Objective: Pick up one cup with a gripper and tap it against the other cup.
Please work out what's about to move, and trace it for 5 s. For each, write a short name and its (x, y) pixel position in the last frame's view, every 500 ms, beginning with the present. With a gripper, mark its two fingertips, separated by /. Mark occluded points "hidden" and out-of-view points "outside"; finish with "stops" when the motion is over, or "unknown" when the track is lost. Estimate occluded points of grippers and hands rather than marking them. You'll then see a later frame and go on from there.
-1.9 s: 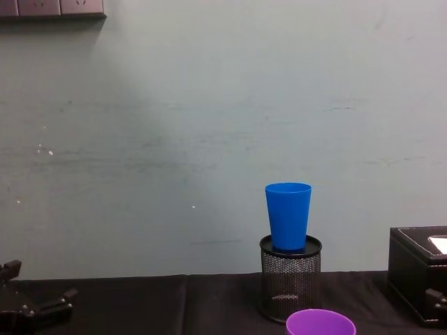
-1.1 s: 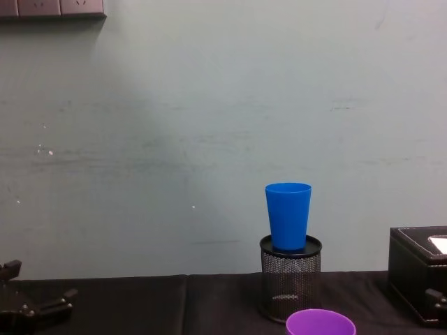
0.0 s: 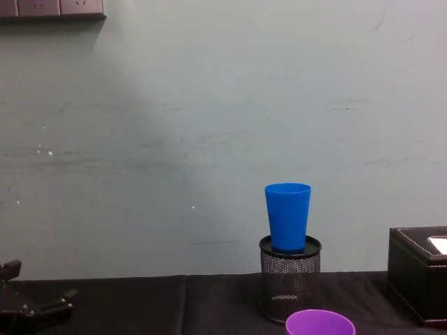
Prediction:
purple plastic cup: (321, 333) (321, 333) (321, 333) (321, 333) (322, 332) (320, 283) (318, 233) (319, 220) stops
right gripper: outside outside (303, 334)/(339, 318) (292, 334)/(329, 309) (289, 334)/(325, 311) (287, 273)/(322, 252) (285, 212)/(319, 193) (286, 196)/(320, 178) stops

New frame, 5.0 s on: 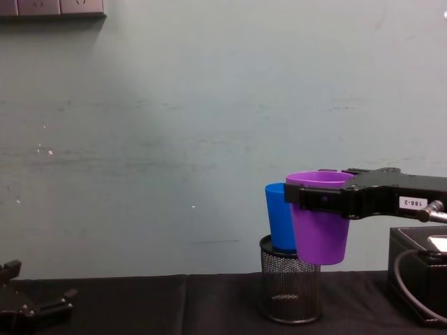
purple plastic cup: (320, 217) (320, 217) (320, 217) (320, 217) (320, 217) (320, 217) (320, 217) (317, 234) (308, 221) (302, 205) (300, 194)
right gripper: (287, 193)/(321, 175) (287, 193)/(321, 175) (287, 193)/(321, 175) (287, 193)/(321, 175) (287, 193)/(321, 175) (287, 193)/(321, 175) (287, 193)/(321, 175) (286, 210)/(320, 194) (279, 199)/(311, 186) (274, 184)/(306, 172) (273, 173)/(304, 163)

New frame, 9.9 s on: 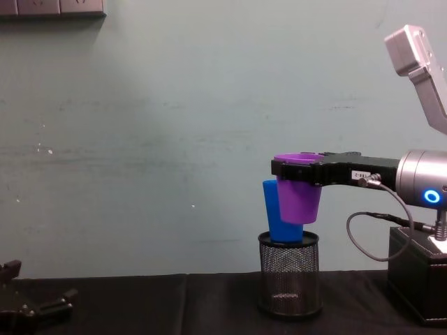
purple plastic cup: (298, 188) (309, 214) (319, 241) (328, 272) (328, 318) (328, 327) (330, 329) stops
right gripper: (273, 167)/(303, 158) (281, 193)/(312, 179) (288, 219)/(321, 200) (294, 252)/(329, 229) (294, 308)/(331, 280) (293, 325)/(330, 297) (293, 329)/(335, 299) (290, 311)/(338, 279) (339, 240)/(394, 218) (353, 259)/(409, 239) (367, 278)/(425, 261)

